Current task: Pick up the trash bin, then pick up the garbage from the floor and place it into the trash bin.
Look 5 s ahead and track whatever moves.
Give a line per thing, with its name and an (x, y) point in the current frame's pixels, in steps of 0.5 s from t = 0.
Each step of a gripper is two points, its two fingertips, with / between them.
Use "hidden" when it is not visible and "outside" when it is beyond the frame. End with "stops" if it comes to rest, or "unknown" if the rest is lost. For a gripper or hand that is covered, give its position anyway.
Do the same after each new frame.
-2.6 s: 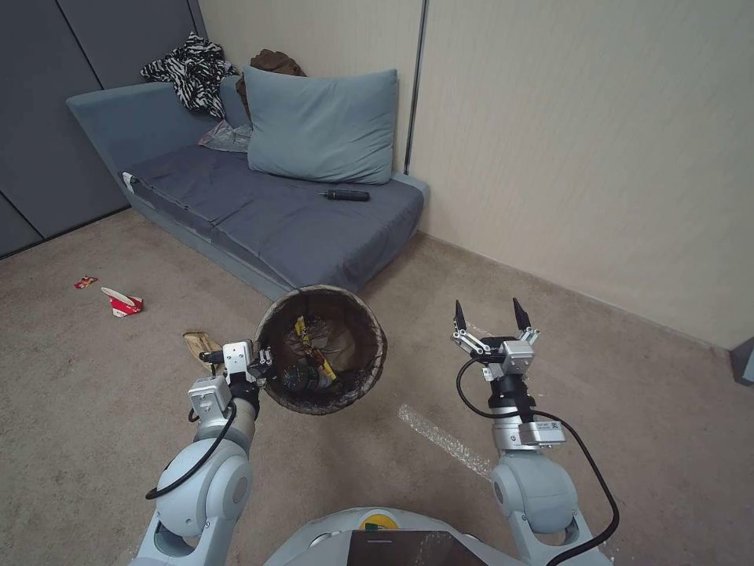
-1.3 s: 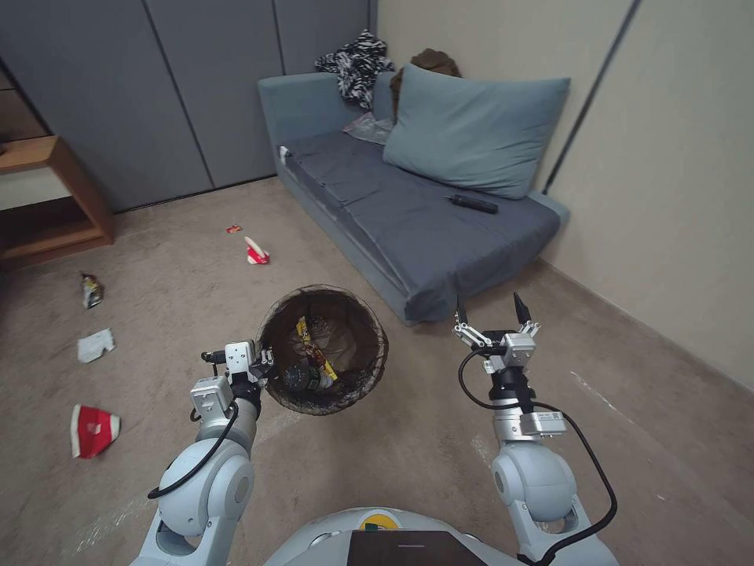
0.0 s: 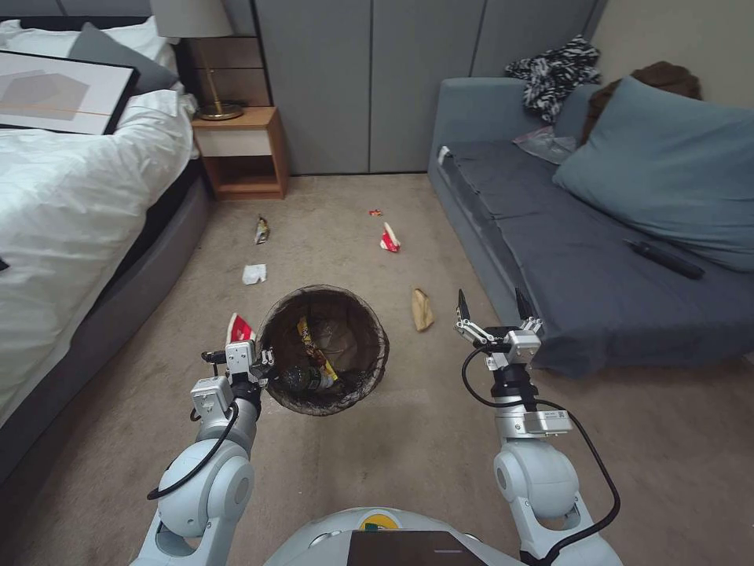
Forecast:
brown paper bag: (422, 309) (434, 312) (434, 312) (439, 334) (449, 378) stops
crushed red and white paper cup: (389, 238) (403, 239) (403, 239) (406, 252) (410, 278) stops
small red candy wrapper: (376, 212) (389, 213) (389, 213) (392, 223) (395, 242) stops
robot's right gripper: (515, 290)/(461, 291) (513, 291)/(460, 293) (513, 290)/(459, 293) (510, 291)/(458, 294) (510, 288)/(456, 293) (507, 289)/(453, 295) (479, 318)/(436, 320) (458, 355)/(421, 357) (456, 369)/(421, 371) (458, 366)/(425, 369) (460, 372)/(429, 374)

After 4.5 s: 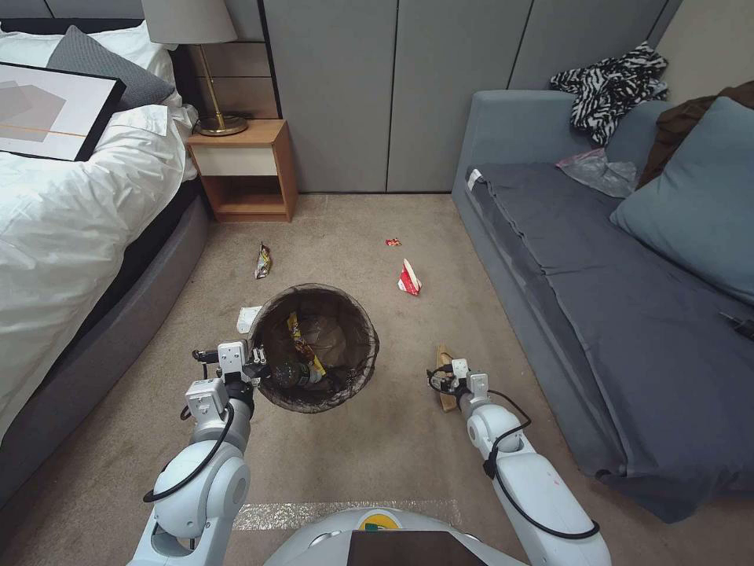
round trash bin with dark liner: (313, 348) (313, 348) (312, 348) (313, 348) (315, 349) (323, 353) (333, 358) (332, 356) (330, 354) stops
brown paper bag: (449, 378) (449, 378) (449, 378) (449, 374) (448, 329) (414, 267) (362, 236) (326, 304) (312, 342) (315, 353) (320, 359)
robot's left gripper: (259, 333)/(261, 332) (258, 333)/(260, 333) (257, 333)/(260, 333) (258, 332)/(260, 332) (260, 333)/(262, 332) (270, 339)/(272, 339) (281, 344)/(283, 344) (277, 341)/(279, 341) stops
robot's right gripper: (458, 366)/(425, 369) (460, 372)/(429, 374) (456, 383)/(443, 384) (449, 381)/(449, 381) (448, 347)/(448, 347) (427, 260)/(427, 260) (342, 270)/(342, 270) (317, 335)/(316, 336) (325, 354)/(317, 362) (336, 346)/(309, 376) (347, 331)/(309, 372)

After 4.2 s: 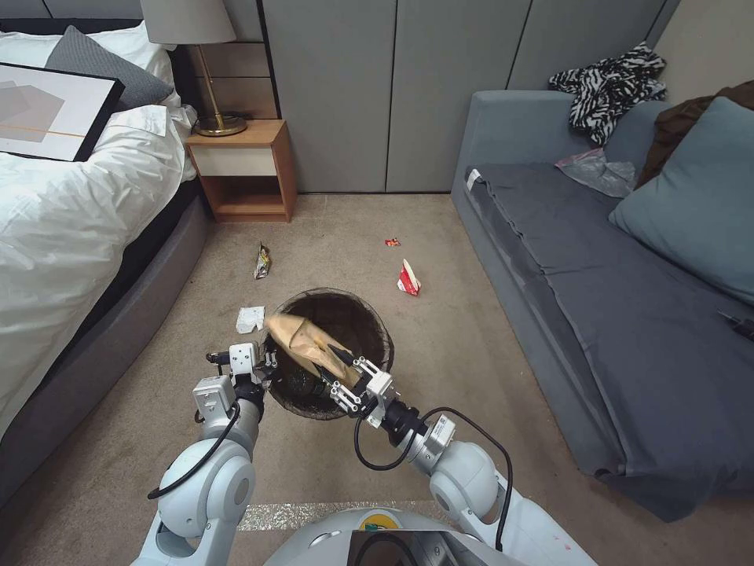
brown paper bag: (312, 349) (317, 355) (322, 362) stops
crushed red and white paper cup: (409, 278) (409, 278) (409, 278) (409, 278) (409, 278) (409, 280) (410, 291) (414, 314) (422, 366) (425, 389) (425, 389)
small red candy wrapper: (394, 242) (394, 242) (394, 242) (394, 242) (394, 242) (394, 243) (394, 250) (396, 267) (400, 302) (402, 317) (402, 317)
robot's right gripper: (328, 351)/(313, 367) (341, 343)/(307, 381) (364, 300)/(320, 339) (493, 263)/(434, 273) (501, 296)/(446, 300) (497, 297)/(444, 301) (495, 301)/(442, 305) (492, 300)/(440, 305) (490, 296)/(437, 303) (489, 291)/(434, 299) (484, 298)/(431, 306)

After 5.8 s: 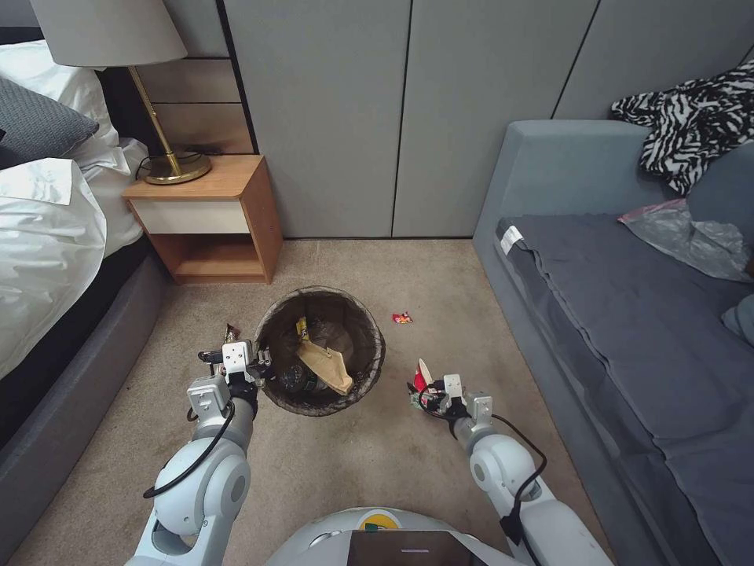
crushed red and white paper cup: (425, 389) (425, 389) (425, 389) (425, 389) (428, 388) (431, 384) (426, 311) (370, 281) (330, 322) (330, 339) (324, 345)
robot's right gripper: (442, 377)/(406, 381) (443, 384)/(409, 387) (444, 383)/(411, 386) (437, 376)/(416, 379) (430, 386)/(427, 386) (430, 387)/(430, 387) (428, 312)/(428, 312) (369, 286)/(369, 286) (327, 331)/(327, 332) (328, 343)/(325, 346) (340, 331)/(314, 356)

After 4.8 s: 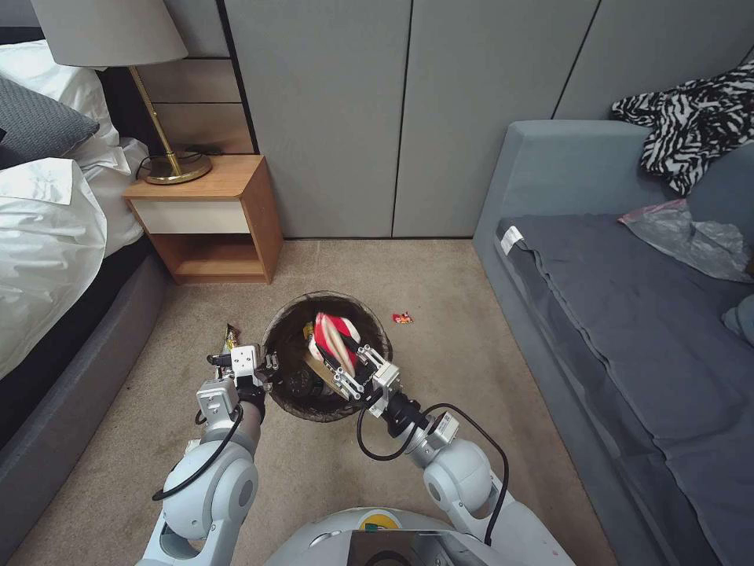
round trash bin with dark liner: (328, 356) (327, 355) (324, 355) (320, 354) (319, 352) (317, 350) stops
crushed red and white paper cup: (335, 341) (308, 351) (295, 355) (290, 355) (287, 354) (285, 353) (285, 353) (285, 355) stops
small red candy wrapper: (402, 317) (402, 317) (402, 317) (402, 317) (402, 318) (403, 320) (405, 344) (409, 375) stops
robot's left gripper: (274, 340)/(276, 340) (274, 340)/(276, 340) (271, 339)/(274, 339) (266, 338)/(268, 338) (262, 335)/(265, 335) stops
robot's right gripper: (334, 335)/(317, 351) (347, 327)/(310, 363) (404, 272)/(353, 301) (478, 281)/(422, 293) (481, 299)/(429, 307) (477, 299)/(426, 308) (477, 298)/(426, 307) (474, 291)/(421, 305) (471, 289)/(419, 302) (444, 302)/(404, 310) (425, 333)/(392, 336)

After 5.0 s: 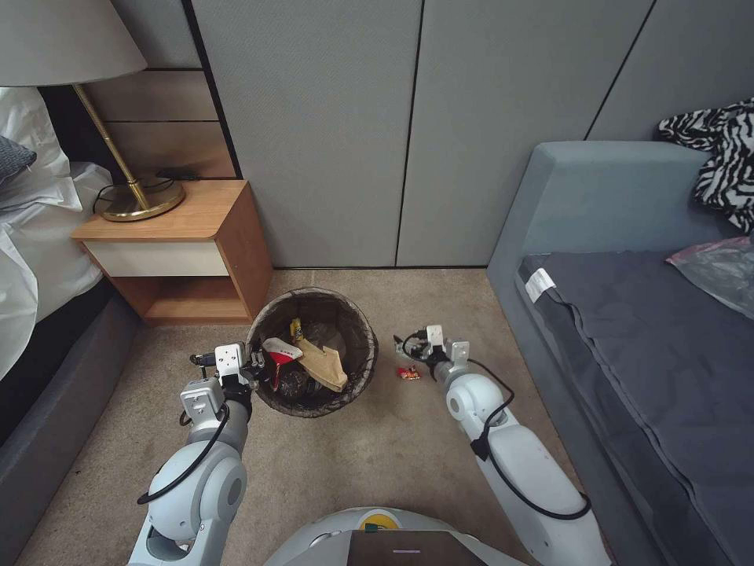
small red candy wrapper: (408, 373) (408, 373) (408, 373) (408, 373) (408, 373) (408, 373) (408, 373) (410, 371) (410, 368) (410, 366) (412, 355)
robot's right gripper: (425, 333)/(392, 336) (422, 352)/(390, 356) (424, 358)/(393, 362) (429, 365)/(398, 369) (427, 366)/(397, 371) (420, 365)/(391, 371) (423, 370)/(395, 375) (419, 369)/(401, 373) (410, 371)/(408, 372) (411, 371)/(411, 371) (414, 334)/(414, 334)

